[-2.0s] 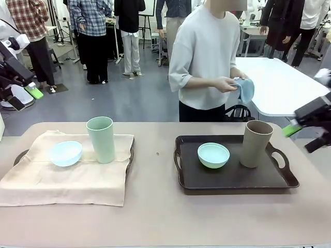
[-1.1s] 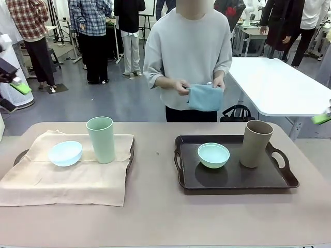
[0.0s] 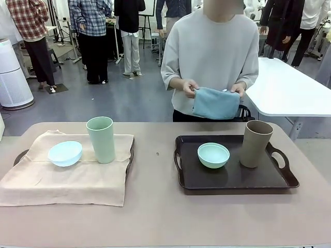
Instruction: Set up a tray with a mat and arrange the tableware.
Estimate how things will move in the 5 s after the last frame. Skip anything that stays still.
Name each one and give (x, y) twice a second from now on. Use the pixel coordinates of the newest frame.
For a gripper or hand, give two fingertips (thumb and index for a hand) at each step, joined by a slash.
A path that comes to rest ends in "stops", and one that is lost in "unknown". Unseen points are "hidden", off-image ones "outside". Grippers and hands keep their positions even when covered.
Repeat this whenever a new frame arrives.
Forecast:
blue cloth mat: (216, 103) (218, 107) (217, 109) (216, 108) (200, 103) (194, 101) (203, 104) (204, 103) (201, 103) (200, 103) (200, 105)
hand on the left: (199, 88)/(195, 92) (199, 93)/(195, 98) (199, 93)/(195, 98) (199, 91)/(195, 96) (194, 83)/(192, 87) (193, 77)/(193, 81) (200, 78)/(201, 82) (204, 76)/(205, 81) (204, 76)/(206, 80) (206, 77)/(205, 81) (204, 81)/(200, 86)
hand on the right: (232, 91)/(239, 95) (234, 93)/(242, 98) (235, 96)/(242, 101) (234, 96)/(241, 101) (223, 96)/(224, 104) (210, 88)/(209, 97) (205, 77)/(206, 82) (206, 76)/(210, 82) (208, 76)/(210, 82) (206, 75)/(209, 82) (207, 79)/(207, 84)
robot's left gripper: outside outside outside outside outside outside outside (43, 84)/(27, 108) (93, 87)/(67, 102) (108, 83)/(81, 97) (120, 81)/(93, 95)

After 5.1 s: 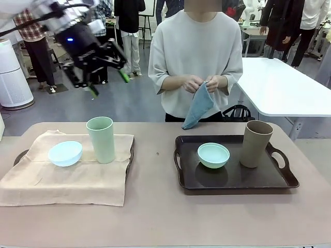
blue cloth mat: (200, 106) (198, 100) (198, 101) (203, 103) (206, 104) (209, 106) (210, 107) (206, 103) (203, 99) stops
hand on the left: (203, 82)/(199, 87) (196, 75)/(196, 80) (197, 77)/(198, 82) (199, 84)/(199, 90) (197, 88)/(197, 93) (196, 92)/(195, 96) (195, 93)/(194, 98) (198, 86)/(197, 90) (200, 78)/(200, 83) stops
hand on the right: (207, 80)/(207, 85) (208, 78)/(207, 83) (207, 81)/(208, 86) (211, 82)/(212, 87) (216, 88)/(219, 92) (221, 94)/(227, 98) (224, 96)/(230, 100) (219, 84)/(222, 88) (214, 71)/(213, 77) (215, 74)/(214, 80) (217, 75)/(216, 80)
robot's left gripper: (130, 83)/(102, 95) (159, 117)/(133, 118) (171, 119)/(145, 119) (171, 122)/(145, 123) (185, 124)/(160, 127) (202, 139)/(176, 140) (203, 142)/(178, 142) (209, 149)/(183, 147) (215, 150)/(189, 148) stops
robot's right gripper: outside (316, 134)/(330, 143) (309, 133)/(322, 141) (309, 133)/(322, 141) (304, 137)/(318, 150) (286, 142)/(302, 157) (280, 140)/(296, 155) (277, 132)/(288, 147) (265, 135)/(273, 150) (261, 136)/(269, 150) (257, 138)/(266, 152)

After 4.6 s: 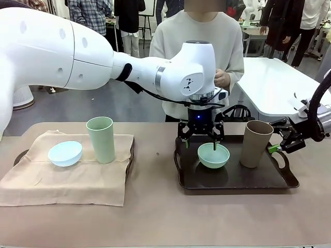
blue cloth mat: (202, 98) (202, 98) (202, 98) (202, 98) (202, 99) (203, 100) (202, 97) (203, 88) (212, 100) (223, 132) (229, 149)
mint green bowl: (214, 156) (214, 156) (214, 156) (214, 156) (214, 156) (216, 156) (216, 144) (214, 118) (214, 107) (214, 111) (214, 111)
tall brown cup: (255, 144) (255, 144) (255, 144) (253, 143) (251, 142) (252, 141) (258, 126) (267, 99) (269, 90) (269, 93) (269, 93)
hand on the left: (202, 78)/(202, 82) (203, 78)/(203, 82) (203, 78)/(203, 82) (203, 78)/(203, 83) (198, 77)/(198, 81) (182, 73)/(184, 77) (165, 63)/(167, 64) (159, 54)/(162, 52) (166, 75)/(170, 75) (177, 121)/(181, 129) (178, 132)/(176, 144)
hand on the right: (215, 74)/(214, 80) (218, 75)/(216, 81) (219, 76)/(217, 81) (219, 76)/(218, 81) (220, 76)/(219, 82) (225, 77)/(226, 81) (237, 70)/(241, 70) (253, 56)/(257, 53) (267, 71)/(270, 71) (281, 115)/(285, 125) (283, 129)/(291, 141)
robot's left gripper: (214, 149)/(189, 147) (213, 150)/(188, 147) (212, 151)/(188, 149) (208, 158)/(192, 156) (208, 156)/(195, 155) (203, 156)/(201, 155) (200, 147)/(199, 147) (197, 115)/(196, 115) (196, 108)/(195, 108) stops
robot's right gripper: (261, 136)/(269, 150) (255, 139)/(263, 153) (250, 143)/(259, 156) (243, 149)/(248, 157) (242, 147)/(249, 157) (244, 151)/(245, 153) (247, 133)/(254, 144) (256, 107)/(264, 118) (257, 100)/(266, 112) stops

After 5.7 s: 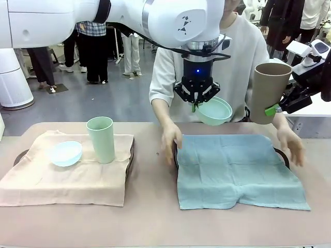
mint green bowl: (214, 111) (214, 111) (214, 111) (214, 111) (215, 119) (216, 134) (217, 144) (219, 148) (216, 153) (216, 153) (214, 155)
tall brown cup: (269, 93) (269, 93) (269, 93) (269, 93) (265, 108) (259, 127) (257, 129) (256, 134) (256, 137) (256, 144) (257, 145)
hand on the left: (180, 147)/(170, 164) (173, 133)/(170, 140) (175, 120)/(173, 126) (166, 119)/(164, 124) (165, 121)/(162, 126) (171, 121)/(167, 126) (166, 122)/(163, 127) (159, 122)/(156, 127) stops
hand on the right: (284, 148)/(299, 165) (265, 133)/(270, 139) (244, 120)/(246, 125) (232, 118)/(233, 122) (232, 121)/(235, 125) (233, 121)/(236, 126) (228, 121)/(231, 126) (219, 121)/(221, 126) stops
robot's left gripper: (196, 110)/(195, 110) (196, 110)/(195, 110) (196, 110)/(195, 110) (196, 110)/(195, 110) (195, 114)/(194, 114) (200, 138)/(199, 138) (199, 143)/(198, 143) (207, 148)/(206, 148) (202, 154)/(201, 154) (202, 154)/(200, 154) (212, 152)/(189, 153)
robot's right gripper: (257, 102)/(265, 113) (257, 102)/(265, 113) (257, 102)/(265, 113) (257, 102)/(265, 113) (255, 113)/(263, 124) (248, 134)/(255, 146) (247, 132)/(254, 144) (245, 140)/(253, 151) (246, 142)/(253, 154) (247, 149)/(254, 160) (250, 149)/(259, 162)

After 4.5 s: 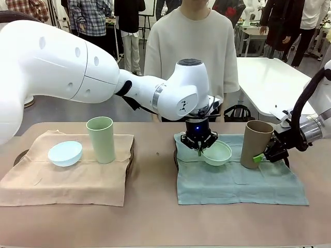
hand on the left: (159, 122)/(156, 127) (159, 122)/(156, 127) (163, 122)/(159, 127) (174, 117)/(173, 123) (201, 66)/(203, 72) (215, 16)/(217, 16) (216, 8)/(218, 4) (212, 7)/(213, 2) (206, 2)/(205, 0) (202, 0)/(198, 0) (199, 0)/(196, 0)
robot's left gripper: (202, 154)/(200, 154) (212, 152)/(189, 153) (210, 150)/(190, 150) (189, 133)/(169, 128) (166, 110)/(144, 104) (162, 109)/(139, 103) (163, 108)/(141, 102) (163, 108)/(141, 103) (119, 118)/(93, 118) (68, 98)/(40, 107) (53, 93)/(31, 107)
robot's right gripper: (247, 149)/(254, 160) (250, 149)/(259, 162) (267, 141)/(273, 152) (294, 123)/(292, 129) (288, 121)/(273, 124) (290, 118)/(273, 121) (289, 119)/(273, 123) (291, 119)/(275, 123) (313, 127)/(294, 130) (327, 125)/(311, 120) outside

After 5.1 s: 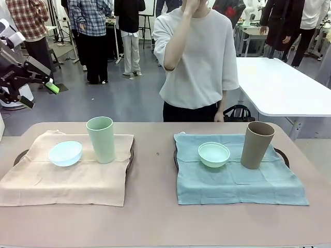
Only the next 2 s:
hand on the left: (199, 0)/(196, 0) (199, 0)/(196, 0) (199, 0)/(196, 0) (201, 3)/(198, 1) (203, 7)/(201, 1)
robot's left gripper: (55, 93)/(33, 106) (50, 100)/(30, 114) outside outside outside

